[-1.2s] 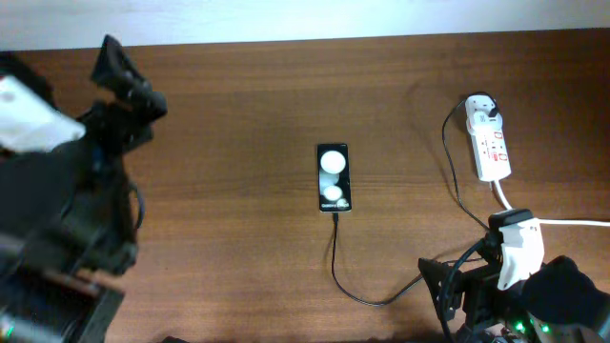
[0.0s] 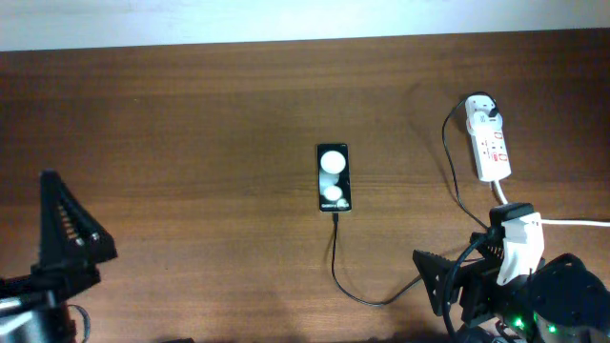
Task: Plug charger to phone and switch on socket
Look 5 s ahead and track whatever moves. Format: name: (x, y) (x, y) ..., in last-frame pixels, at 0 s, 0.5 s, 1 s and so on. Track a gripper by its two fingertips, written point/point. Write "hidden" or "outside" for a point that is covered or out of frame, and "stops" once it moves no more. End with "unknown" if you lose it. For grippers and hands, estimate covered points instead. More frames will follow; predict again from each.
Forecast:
robot's left gripper: outside/(49, 175) outside/(100, 228) (13, 308)/(118, 310) (13, 301)/(110, 293) (104, 285)/(167, 271) (120, 299)/(178, 284) (128, 242)/(184, 234) (145, 213)/(197, 212) (148, 225)/(197, 216) stops
robot's right gripper: (416, 253)/(470, 237) (402, 268)/(455, 253) (402, 268)/(455, 253) (402, 268)/(455, 253) (385, 232)/(436, 219) (413, 191)/(427, 193) (464, 210)/(466, 211) (456, 231)/(457, 232) (465, 229)/(466, 229) (525, 178)/(525, 178) (543, 146)/(543, 147)

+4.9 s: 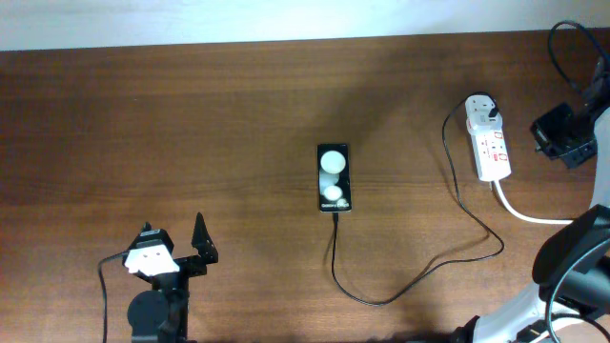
robot's right gripper: (539, 149)/(539, 149) (545, 139)/(545, 139) (501, 130)/(501, 130) (494, 134)/(494, 134) (528, 155)/(528, 155) (498, 188)/(525, 205) (480, 220)/(541, 237) (483, 234)/(546, 250) (466, 324)/(535, 309) (408, 218)/(458, 196) (412, 213)/(459, 202)

